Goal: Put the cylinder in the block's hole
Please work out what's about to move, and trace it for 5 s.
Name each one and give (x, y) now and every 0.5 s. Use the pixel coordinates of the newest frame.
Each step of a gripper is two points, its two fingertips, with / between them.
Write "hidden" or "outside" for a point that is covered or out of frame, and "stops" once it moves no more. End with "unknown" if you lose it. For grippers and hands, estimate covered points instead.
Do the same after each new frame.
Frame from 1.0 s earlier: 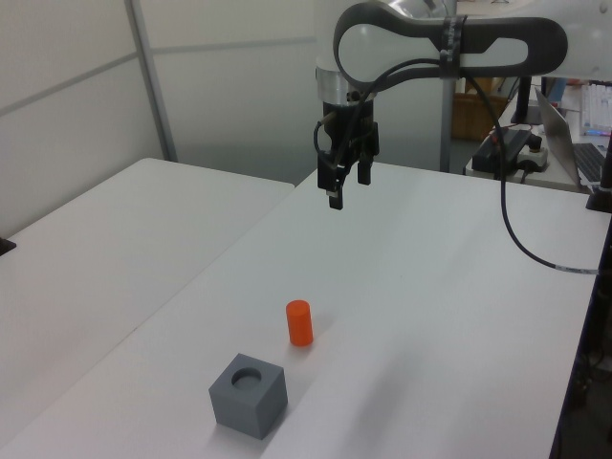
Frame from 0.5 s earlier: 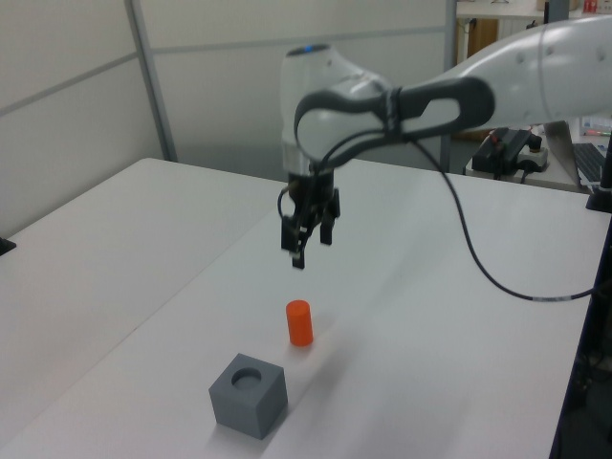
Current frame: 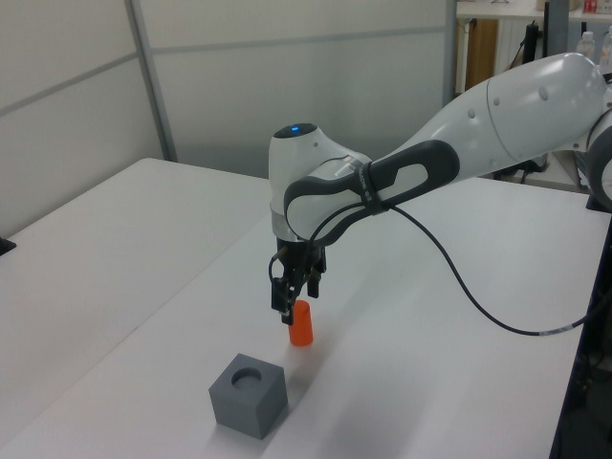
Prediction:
orange cylinder: (299, 323) (299, 323) (295, 322) (276, 315) (255, 334) (249, 351) (248, 363) stops
gripper: (313, 298)/(289, 323) (311, 304)/(289, 329) (304, 312)/(292, 326) (293, 300)/(281, 315) (256, 319)/(243, 336) (254, 335)/(240, 354) (252, 347)/(239, 367) (252, 347)/(238, 367) (256, 344)/(240, 368) (260, 346)/(241, 376) (256, 353)/(243, 373)

